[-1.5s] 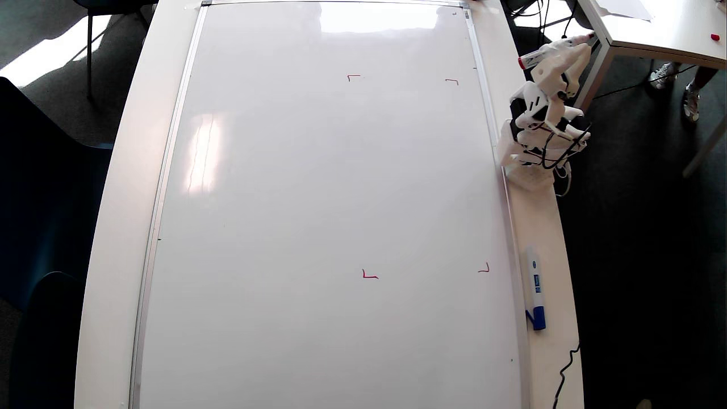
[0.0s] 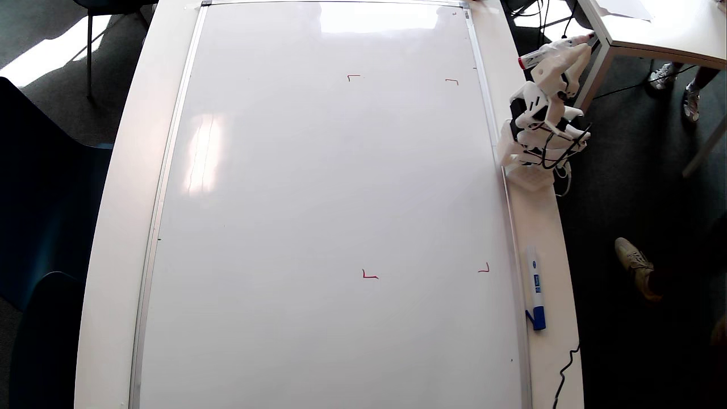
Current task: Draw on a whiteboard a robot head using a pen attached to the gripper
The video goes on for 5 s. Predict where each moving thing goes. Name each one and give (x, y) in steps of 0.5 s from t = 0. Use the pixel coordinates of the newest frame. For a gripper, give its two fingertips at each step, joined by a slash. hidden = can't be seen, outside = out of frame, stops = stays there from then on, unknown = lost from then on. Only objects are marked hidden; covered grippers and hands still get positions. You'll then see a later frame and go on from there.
white marker with red end: (556, 50) (558, 36) (560, 21) hidden (447, 20) (420, 103) (378, 152) (359, 186) (361, 197) (365, 203) (374, 202)
gripper: (593, 49)/(592, 48) (593, 49)/(592, 48) (597, 19)/(597, 19) (530, 0)/(530, 0) (445, 32)/(445, 32) (407, 148)/(407, 147) (380, 193)/(379, 193) (364, 213)/(364, 213) (372, 215)/(372, 216) (378, 221)/(378, 222) (388, 218)/(388, 218)

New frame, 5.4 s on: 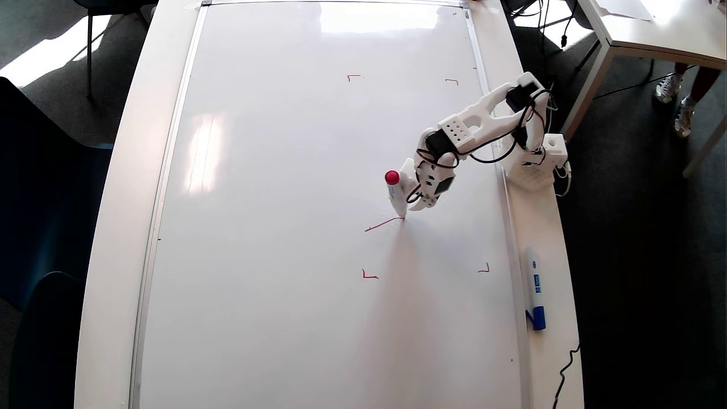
white marker with red end: (396, 195) (426, 187) (437, 185) (443, 178) (441, 155) (439, 128) (446, 101) (442, 86) (415, 84) (388, 93) (370, 116)
gripper: (410, 210)/(410, 210) (438, 201)/(438, 201) (447, 200)/(447, 200) (452, 193)/(452, 193) (453, 178)/(453, 178) (448, 149)/(448, 149) (455, 121)/(455, 121) (454, 107)/(454, 107) (428, 103)/(428, 103) (386, 104)/(386, 104) (369, 113)/(368, 113)

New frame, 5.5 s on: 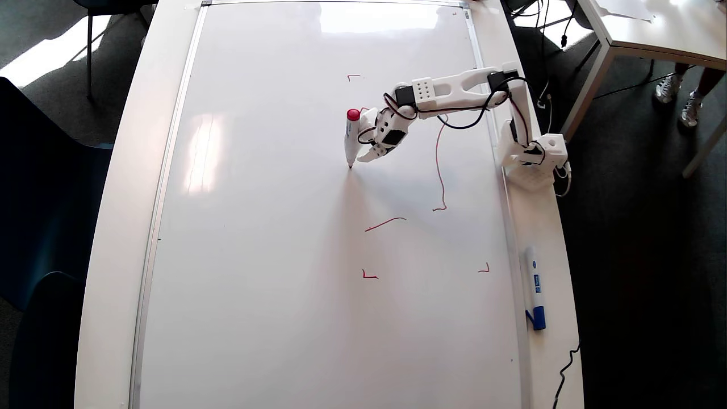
white marker with red end: (352, 139) (355, 178) (358, 200) (364, 186) (367, 176) (367, 178) (367, 182) (378, 181) (385, 171) (382, 158) (371, 159)
gripper: (362, 162)/(362, 162) (363, 204)/(363, 204) (374, 228)/(374, 228) (384, 212)/(384, 212) (382, 195)/(382, 195) (376, 196)/(376, 196) (379, 202)/(379, 202) (393, 203)/(393, 203) (400, 191)/(399, 191) (394, 179)/(394, 179) (382, 181)/(382, 181)

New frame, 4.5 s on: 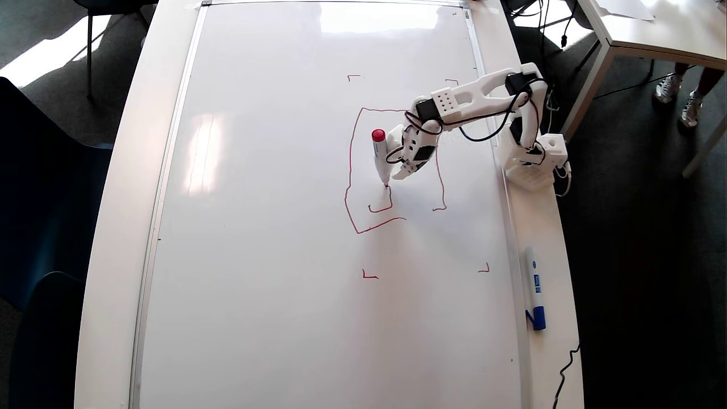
white marker with red end: (382, 158) (371, 159) (371, 175) (374, 147) (377, 118) (375, 102) (369, 112) (369, 119) (377, 121) (383, 113) (381, 100)
gripper: (394, 179)/(394, 179) (382, 181)/(382, 181) (381, 196)/(381, 196) (386, 186)/(386, 186) (391, 140)/(391, 140) (384, 123)/(384, 123) (377, 137)/(377, 137) (377, 146)/(377, 146) (391, 148)/(391, 148) (395, 138)/(395, 138) (398, 123)/(398, 123)

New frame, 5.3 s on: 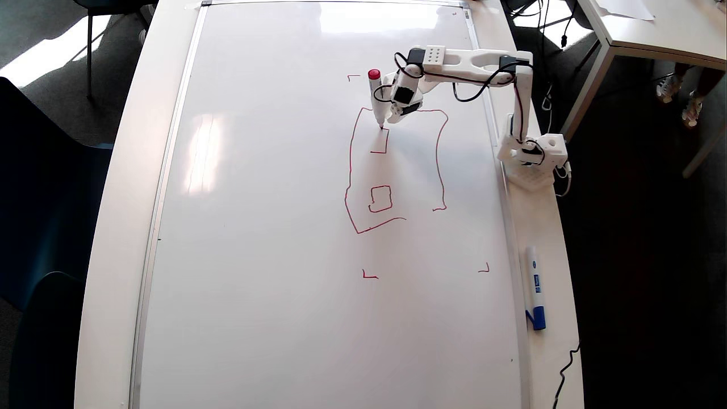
white marker with red end: (377, 99) (369, 110) (365, 115) (380, 123) (396, 136) (404, 144) (401, 146) (397, 148) (394, 141) (394, 133) (401, 133)
gripper: (389, 121)/(389, 121) (380, 132)/(380, 132) (378, 143)/(378, 143) (391, 142)/(391, 142) (413, 163)/(413, 163) (414, 168)/(414, 168) (416, 170)/(416, 170) (408, 172)/(408, 172) (402, 164)/(402, 164) (402, 154)/(402, 154) (414, 154)/(414, 154)

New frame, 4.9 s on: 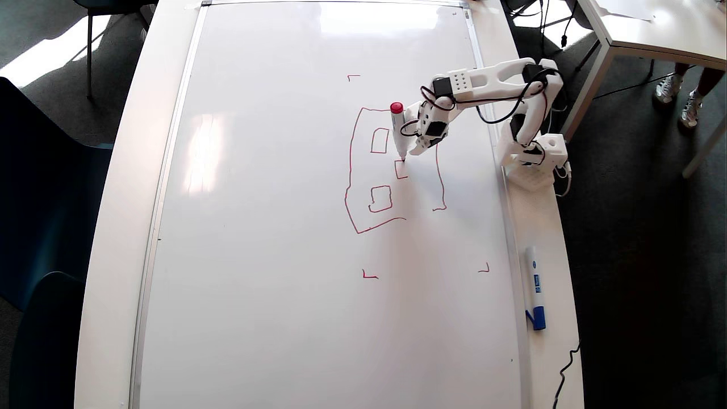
white marker with red end: (400, 132) (406, 139) (408, 145) (406, 147) (394, 126) (373, 132) (352, 137) (343, 141) (333, 141) (325, 141) (320, 139)
gripper: (411, 154)/(411, 154) (418, 159)/(418, 159) (420, 166)/(420, 166) (414, 168)/(413, 168) (400, 151)/(400, 151) (370, 158)/(370, 158) (361, 163)/(361, 163) (354, 165)/(354, 165) (343, 167)/(343, 167) (338, 168)/(338, 168) (327, 180)/(326, 180)

